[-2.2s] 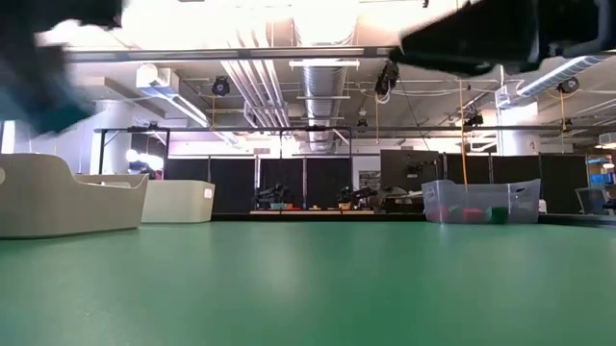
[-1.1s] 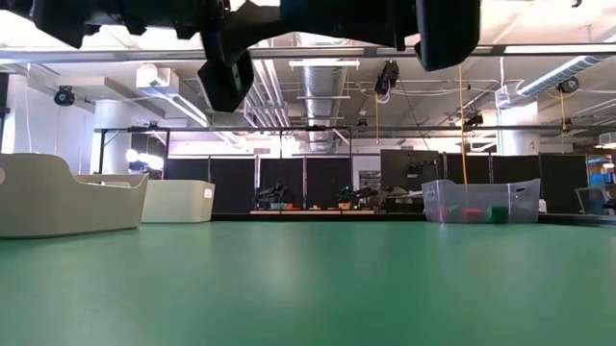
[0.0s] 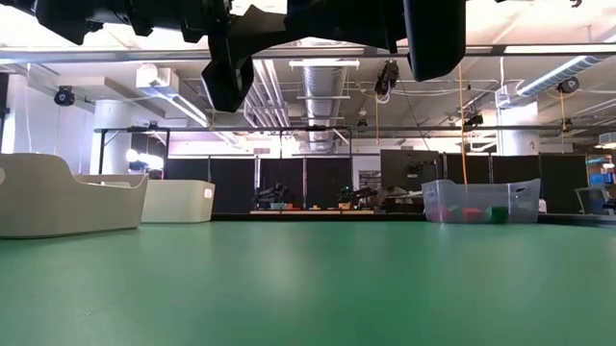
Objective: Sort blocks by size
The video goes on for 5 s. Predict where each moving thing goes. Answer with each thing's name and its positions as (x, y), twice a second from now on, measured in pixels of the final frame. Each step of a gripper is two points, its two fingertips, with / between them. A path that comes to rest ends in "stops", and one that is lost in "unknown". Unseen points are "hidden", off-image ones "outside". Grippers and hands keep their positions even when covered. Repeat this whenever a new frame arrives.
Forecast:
blue block: (308, 17) (339, 25) (370, 33) (400, 41) (441, 116) (473, 185) (473, 207) (475, 214) stops
left gripper: (313, 32)/(322, 0) (295, 51)/(303, 17) (278, 70)/(283, 33) (260, 88)/(263, 50) (196, 133)/(203, 111) (144, 169)/(155, 160) outside outside outside outside outside
right gripper: (287, 27)/(289, 4) (323, 35)/(324, 14) (359, 44)/(359, 24) (396, 52)/(395, 34) (435, 126)/(441, 117) (466, 192)/(478, 192) (465, 208)/(481, 209) (465, 210)/(484, 212) (460, 211)/(480, 213) (458, 191)/(477, 193) (461, 141)/(478, 143)

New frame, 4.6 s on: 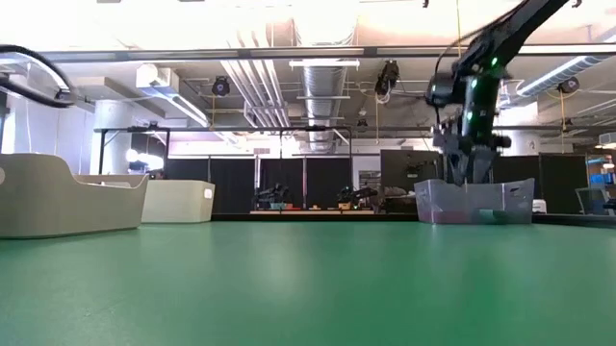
light green block: hidden hidden hidden hidden hidden hidden hidden hidden (44, 218) (181, 128) (264, 75)
left gripper: outside outside outside outside outside outside (0, 233)/(0, 239) (2, 242)/(2, 251) (34, 224)/(34, 229) (166, 141)/(185, 123) (270, 65)/(293, 43)
right gripper: (457, 186)/(476, 188) (462, 130)/(478, 132) (471, 123)/(494, 123) (472, 124)/(494, 125) (472, 123)/(493, 125) (473, 123)/(492, 124) (476, 125)/(492, 127) (485, 136)/(497, 137) (477, 127)/(491, 125) (442, 82)/(462, 63) (421, 55)/(445, 26)

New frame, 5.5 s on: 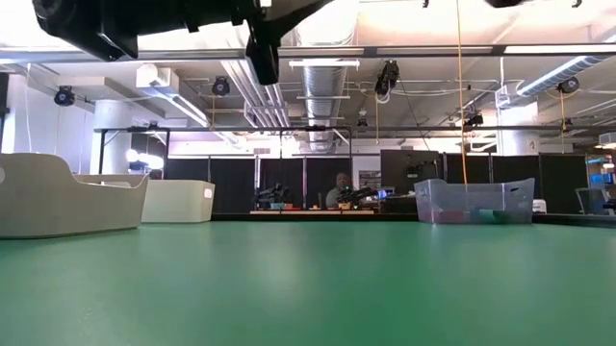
light green block: hidden hidden hidden hidden (467, 169) (469, 210) (469, 217) stops
left gripper: (332, 0)/(337, 0) (332, 0)/(337, 0) (332, 0)/(339, 0) (336, 37)/(352, 15) (352, 73)/(381, 37) (352, 35)/(371, 0) (345, 28)/(366, 0) (341, 42)/(368, 18) (337, 55)/(371, 35) (334, 71)/(372, 54) (331, 92)/(368, 82)
right gripper: outside (313, 0)/(318, 0) (310, 0)/(316, 0) (393, 89)/(401, 90) (462, 174)/(474, 174) (462, 211)/(475, 212) (453, 190)/(467, 192) (505, 167)/(520, 170) (557, 144)/(573, 148) (599, 125)/(614, 130) outside

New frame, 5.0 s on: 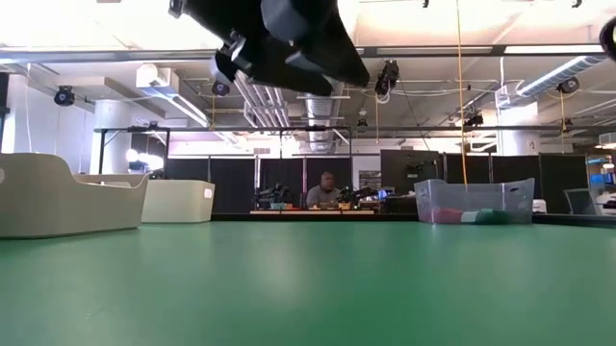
blue block: hidden hidden hidden (486, 120) (461, 154) (458, 190) (455, 212) stops
left gripper: (331, 92)/(368, 82) (346, 115)/(381, 110) (338, 68)/(366, 66) (312, 77)/(334, 73) (278, 129)/(287, 123) (273, 113)/(290, 97) (259, 100)/(276, 77) (230, 91)/(235, 68) (201, 83)/(195, 58) (174, 76)/(158, 50) (160, 80)/(140, 54)
right gripper: outside outside outside (480, 124)/(492, 127) (453, 158)/(468, 159) (449, 191)/(466, 193) (444, 194)/(461, 194) (437, 153)/(450, 148) (430, 112)/(439, 103) (457, 72)/(462, 63) (487, 51)/(490, 45)

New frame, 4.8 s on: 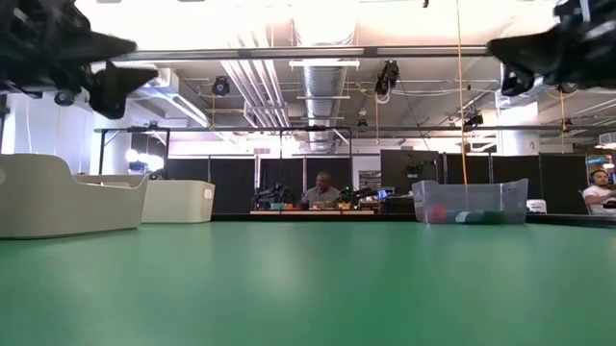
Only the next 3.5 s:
left gripper: (159, 73)/(137, 45) (163, 92)/(145, 68) (167, 110)/(153, 91) (170, 126)/(159, 111) (170, 136)/(160, 122) (170, 139)/(160, 127) stops
right gripper: (487, 48)/(490, 42) (487, 55)/(490, 49) (488, 61)/(491, 56) (486, 77)/(489, 71) (477, 106)/(481, 100) (470, 124)/(476, 119) stops

